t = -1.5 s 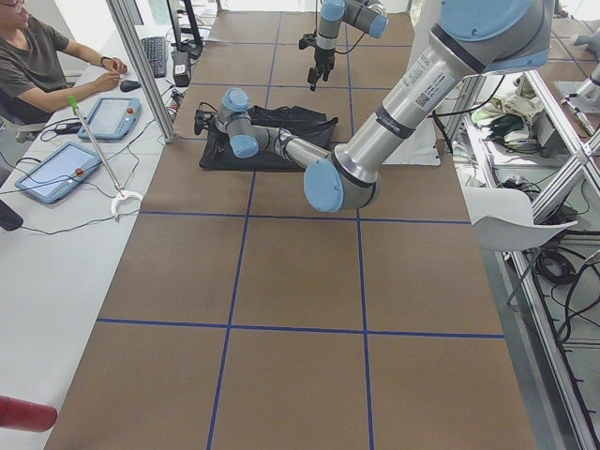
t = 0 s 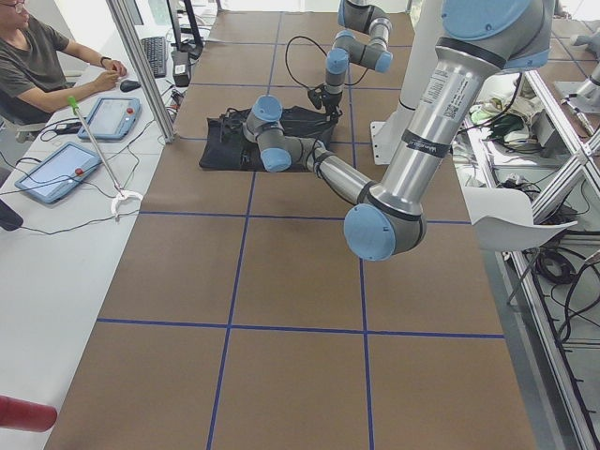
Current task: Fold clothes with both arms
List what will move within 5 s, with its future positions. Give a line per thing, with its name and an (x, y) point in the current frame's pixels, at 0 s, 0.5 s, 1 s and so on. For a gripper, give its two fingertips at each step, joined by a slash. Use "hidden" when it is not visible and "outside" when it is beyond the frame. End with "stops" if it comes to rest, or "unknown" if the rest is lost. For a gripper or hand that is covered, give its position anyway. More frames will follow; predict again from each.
black shirt: (266, 141) (266, 141) (266, 141) (266, 141) (266, 141) (266, 141) (266, 141) (266, 141) (268, 140) (274, 138) (280, 136)
robot's right gripper: (334, 123)/(329, 117) (335, 123)/(332, 119) (331, 119)/(331, 119) (331, 119)/(331, 119) (335, 122)/(332, 119) (339, 125)/(331, 114) (338, 125)/(332, 116) (335, 122)/(335, 120) (332, 117)/(332, 117) (341, 108)/(341, 108) (345, 108)/(344, 107)

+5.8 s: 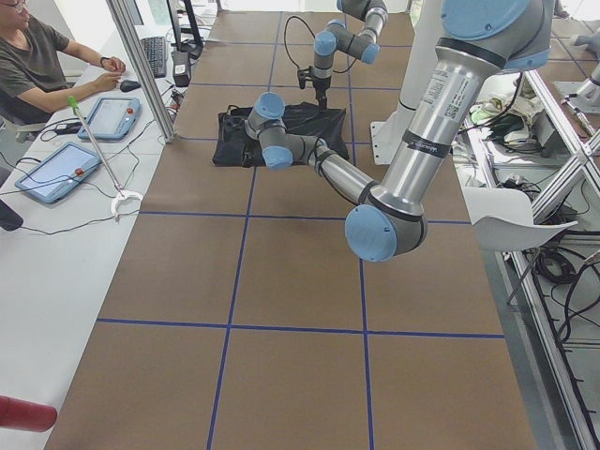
robot's right gripper: (323, 115)/(320, 101) (316, 118)/(313, 105) (316, 118)/(311, 109) (315, 120)/(309, 111) (314, 119)/(311, 114) (312, 116)/(312, 116) (312, 107)/(312, 107) (315, 111)/(315, 111) (318, 120)/(315, 115) (319, 122)/(313, 113) (315, 118)/(313, 116)

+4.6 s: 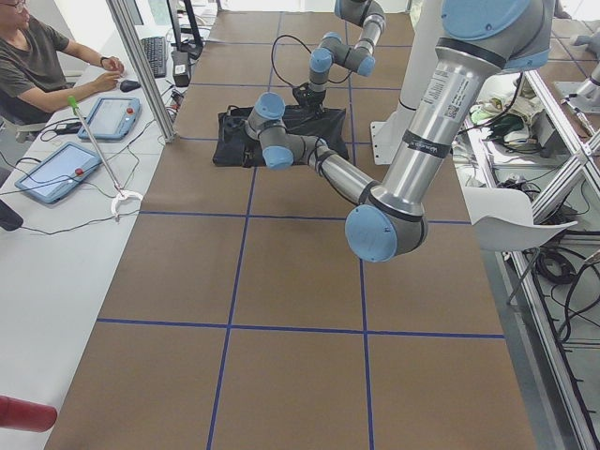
robot's right gripper: (319, 122)/(313, 113) (314, 117)/(314, 116) (313, 112)/(313, 112) (322, 106)/(322, 106) (323, 109)/(322, 100) (319, 107)/(331, 98) (321, 108)/(335, 105) (325, 110)/(338, 107) stops

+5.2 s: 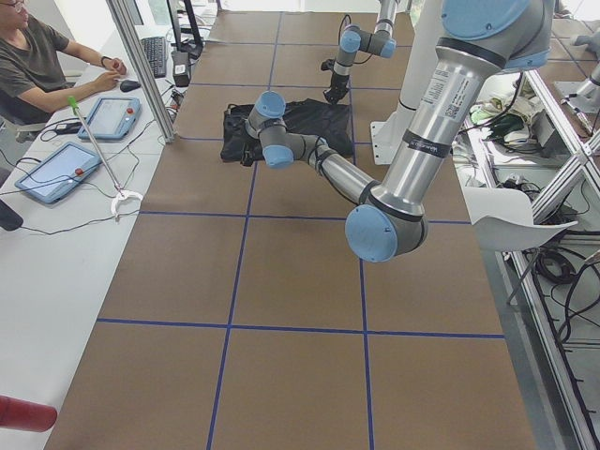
robot's left gripper: (243, 162)/(243, 140) (244, 162)/(243, 139) (276, 142)/(269, 119) (328, 150)/(319, 130) (347, 157)/(339, 141) (354, 156)/(348, 144) (353, 153)/(350, 146) (353, 139)/(353, 139) (358, 115)/(358, 114) (324, 105)/(324, 105) (285, 113)/(285, 112)
robot's right gripper: (331, 110)/(335, 109) (333, 107)/(334, 107) (335, 105)/(335, 105) (335, 104)/(336, 104) (335, 104)/(336, 104) (335, 104)/(336, 104) (335, 104)/(336, 104) (336, 103)/(336, 103) (337, 87)/(337, 86) (309, 82)/(310, 81) (280, 88)/(281, 87)

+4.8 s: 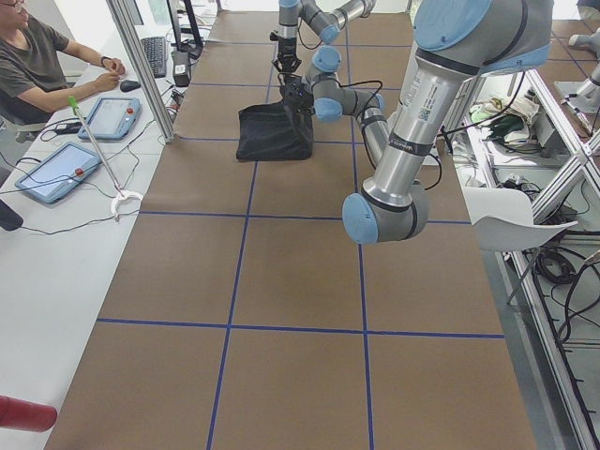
robot's left gripper: (297, 110)/(297, 110) (258, 121)/(258, 121) (227, 145)/(222, 132) (225, 141)/(217, 120) (231, 140)/(226, 118) (233, 146)/(229, 124) (234, 147)/(229, 124) (233, 147)/(229, 124) (232, 154)/(229, 131) (238, 172)/(242, 150) (238, 198)/(249, 176)
robot's right gripper: (288, 84)/(289, 84) (262, 95)/(263, 95) (228, 101)/(240, 98) (221, 98)/(239, 93) (259, 111)/(271, 105) (273, 118)/(273, 118) (249, 116)/(249, 116) (234, 109)/(234, 109) (228, 96)/(228, 96) (248, 76)/(248, 76) (270, 55)/(272, 52)

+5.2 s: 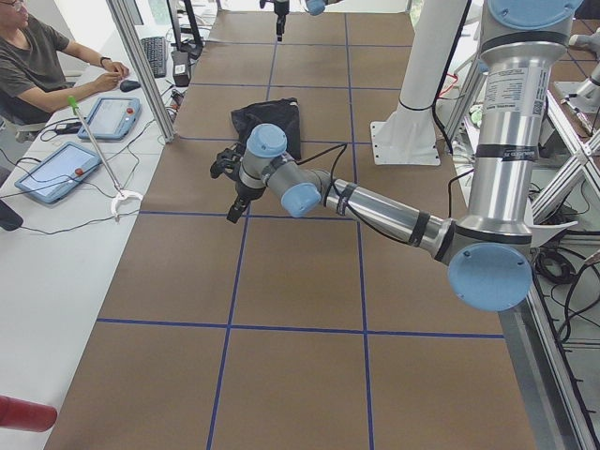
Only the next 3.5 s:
robot's left gripper: (234, 218)/(249, 196) (236, 261)/(255, 238) (245, 288)/(262, 260) (251, 295)/(265, 265) (251, 298)/(265, 267) (247, 294)/(261, 263) (246, 288)/(261, 258) (243, 286)/(259, 257)
robot's right gripper: (281, 44)/(283, 37) (301, 22)/(300, 14) (310, 17)/(309, 9) (309, 14)/(307, 6) (305, 10)/(303, 1) stops

